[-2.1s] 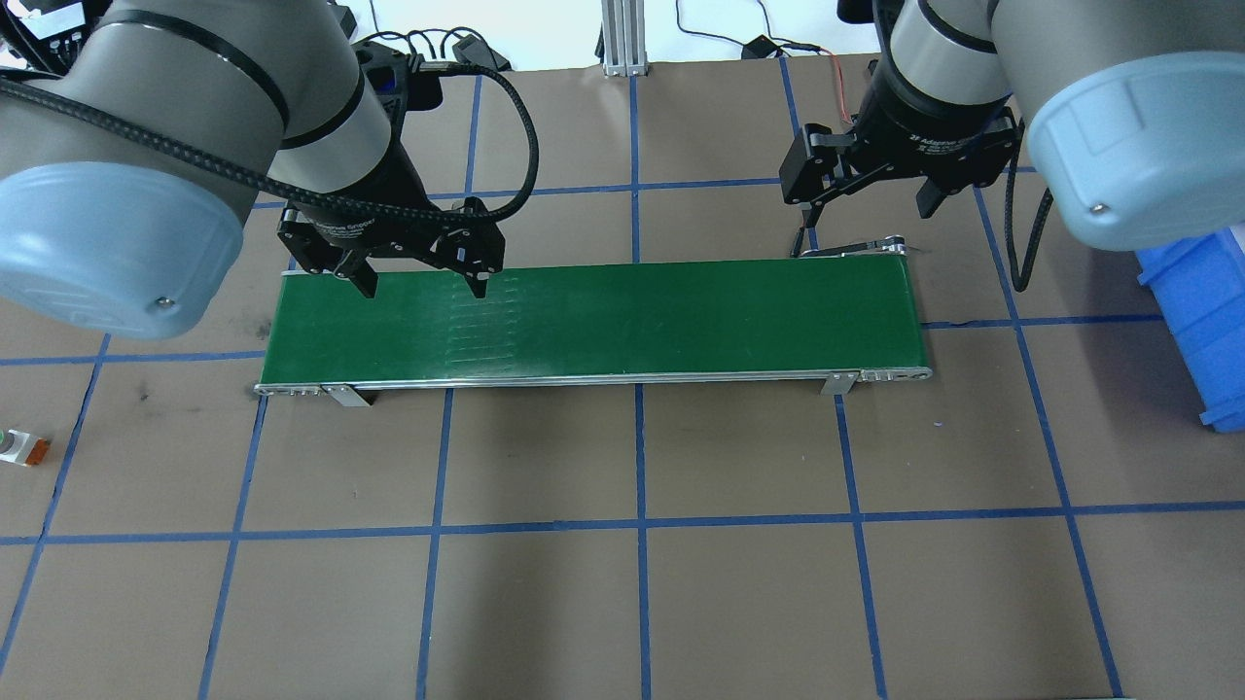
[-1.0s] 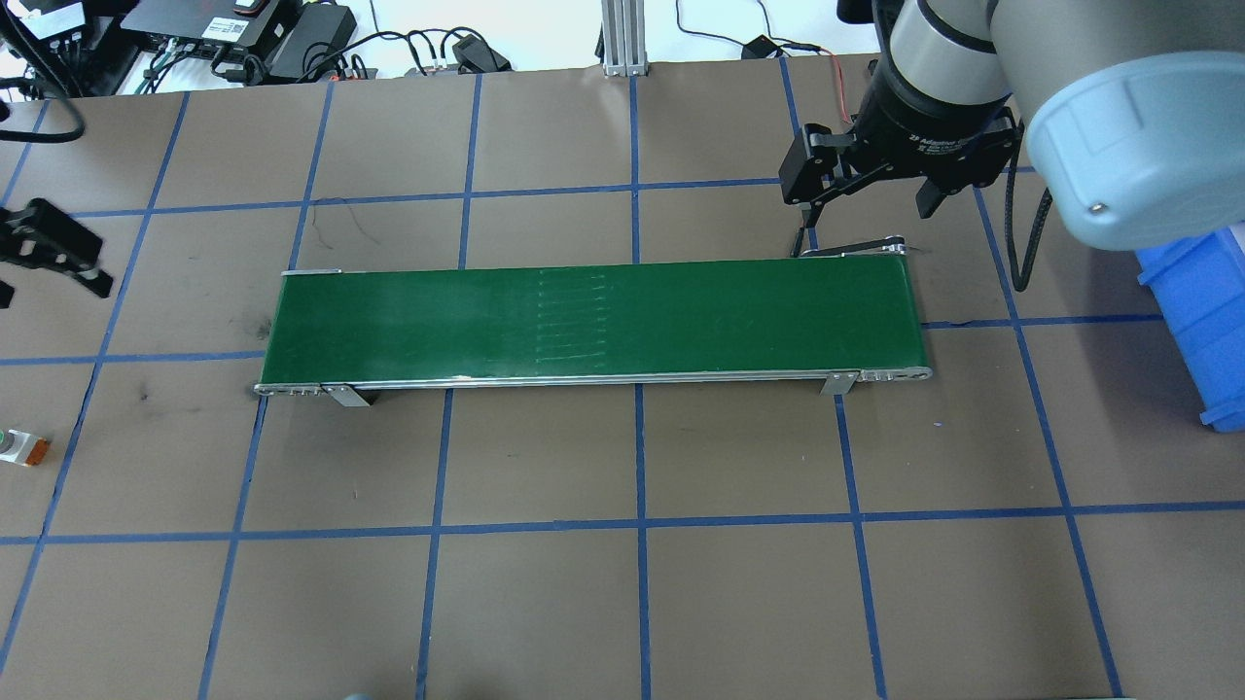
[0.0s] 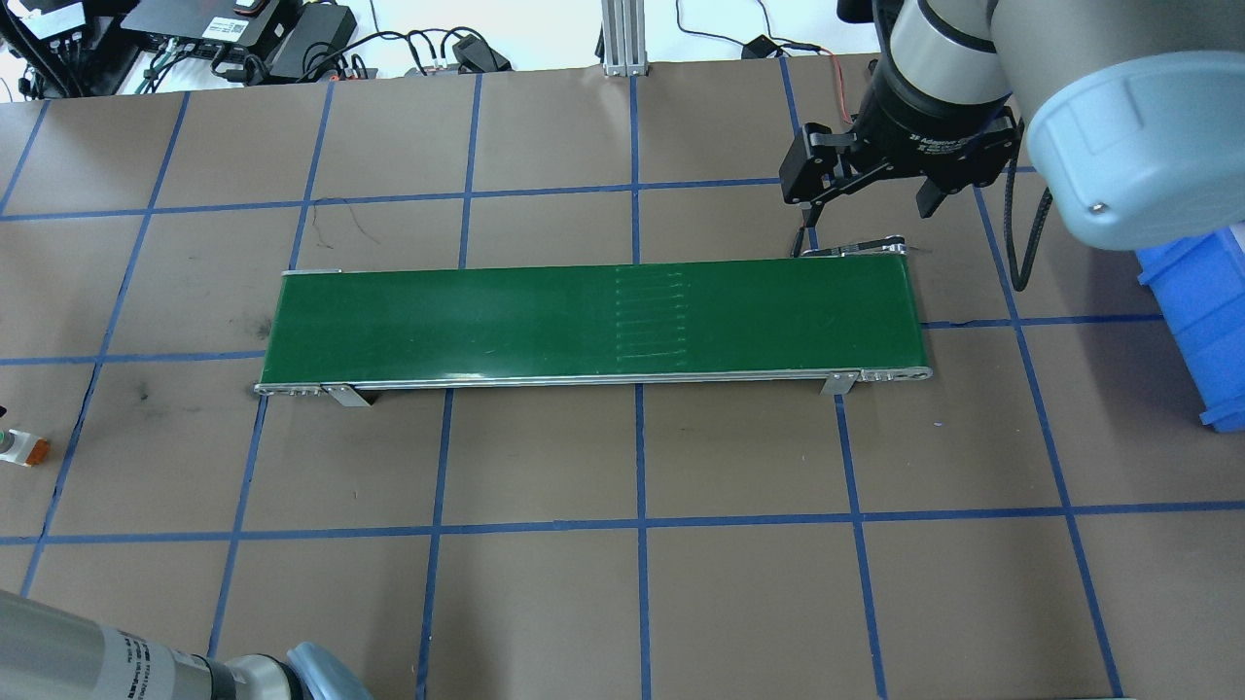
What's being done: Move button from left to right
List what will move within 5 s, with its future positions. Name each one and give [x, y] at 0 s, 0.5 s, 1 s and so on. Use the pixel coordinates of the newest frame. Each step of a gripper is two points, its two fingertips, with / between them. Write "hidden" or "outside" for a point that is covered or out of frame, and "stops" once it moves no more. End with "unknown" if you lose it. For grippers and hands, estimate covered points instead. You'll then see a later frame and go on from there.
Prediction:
green-capped push button: [21, 447] [21, 447] [21, 447] [22, 447] [24, 449] [10, 422] [65, 361] [152, 316] [224, 297] [269, 298] [287, 305]
robot's left gripper: outside outside/[32, 441] [4, 450]/[52, 462] [26, 462]/[26, 462] [24, 460]/[24, 460] outside [49, 368]/[49, 368] [184, 323]/[184, 323] [239, 302]/[239, 302] [280, 304]/[280, 304] [273, 309]/[311, 310]

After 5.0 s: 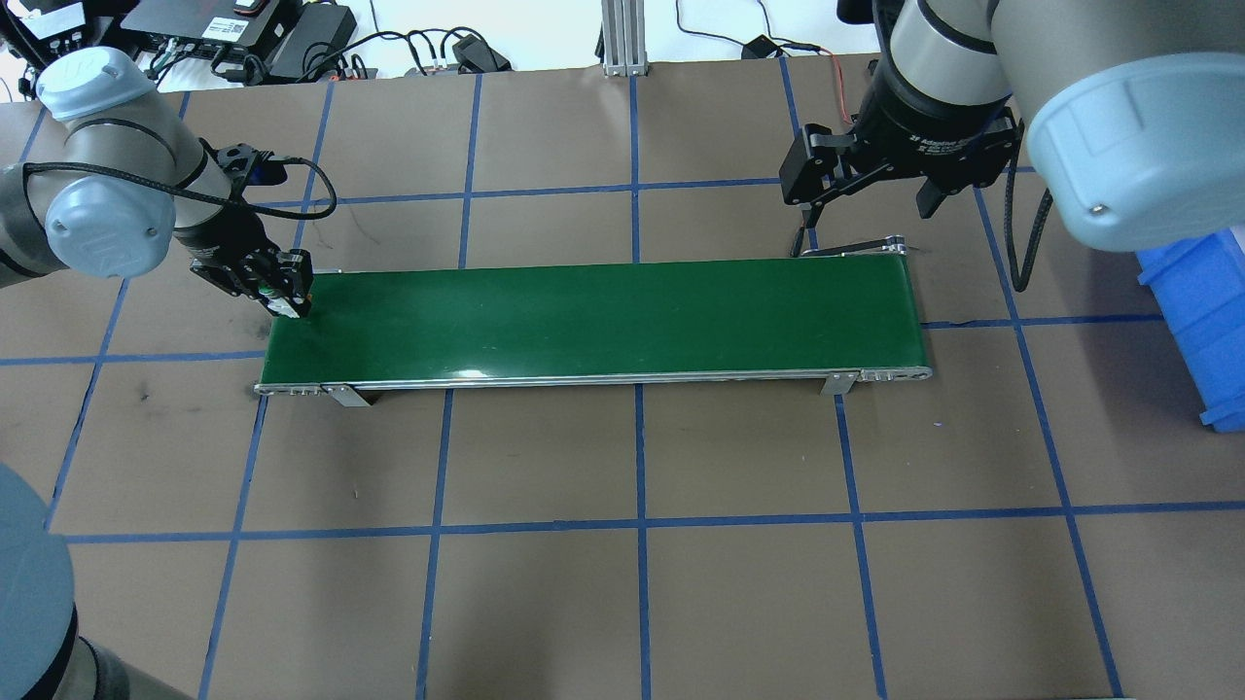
green-capped push button: [286, 305] [304, 303] [347, 301] [388, 299] [435, 299] [481, 297] [529, 295] [578, 294] [623, 293] [670, 292] [718, 290]
robot's left gripper: [278, 310]/[309, 310] [251, 305]/[317, 306] [245, 297]/[320, 298] [218, 301]/[307, 300] [214, 302]/[305, 298] [214, 296]/[305, 293] [211, 298]/[301, 295] [205, 292]/[296, 290] [165, 293]/[262, 295] [210, 284]/[301, 276] [214, 282]/[304, 274]
robot's right gripper: [810, 217]/[917, 209] [809, 218]/[915, 211] [809, 218]/[915, 211] [811, 211]/[916, 202] [788, 174]/[886, 167] [767, 187]/[854, 183] [747, 211]/[827, 217] [715, 223]/[790, 251] [681, 215]/[751, 252] [653, 242]/[717, 278] [704, 285]/[728, 295]

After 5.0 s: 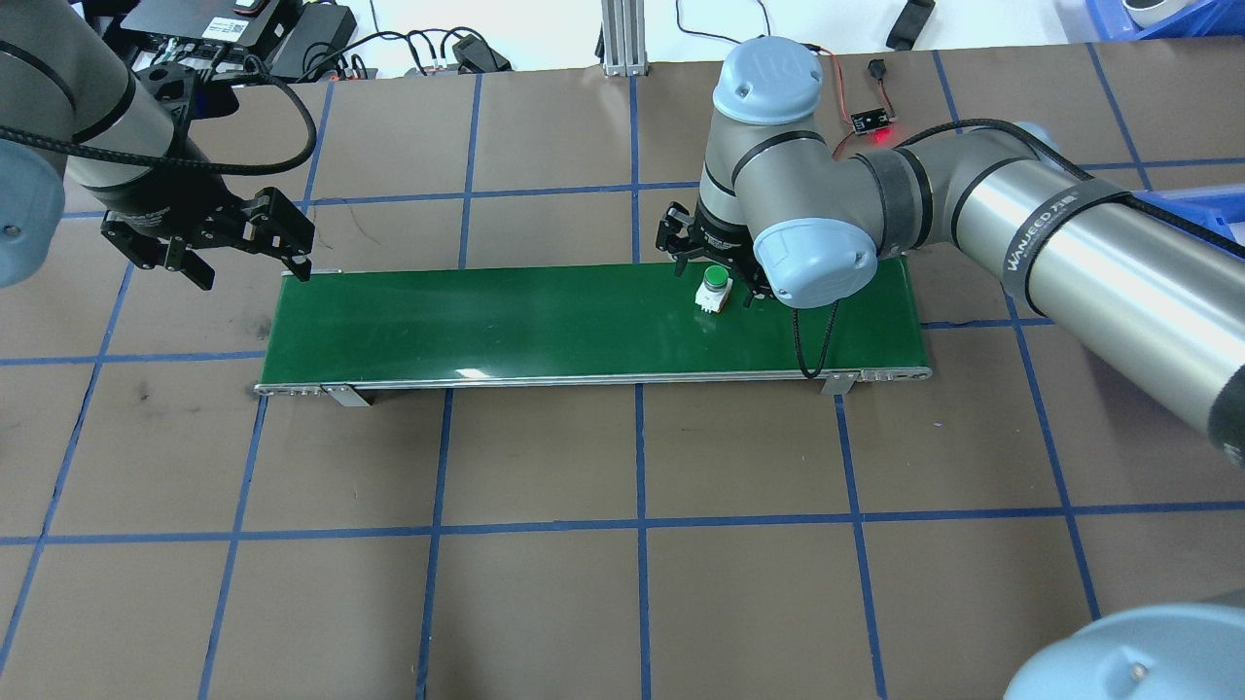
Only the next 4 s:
green-capped push button: [714, 290] [772, 278] [892, 247] [1066, 209] hidden hidden hidden hidden hidden
robot's right gripper: [699, 282]/[727, 295] [758, 292]/[758, 292] [846, 240]/[846, 240] [1046, 198]/[1046, 198] outside outside outside outside outside

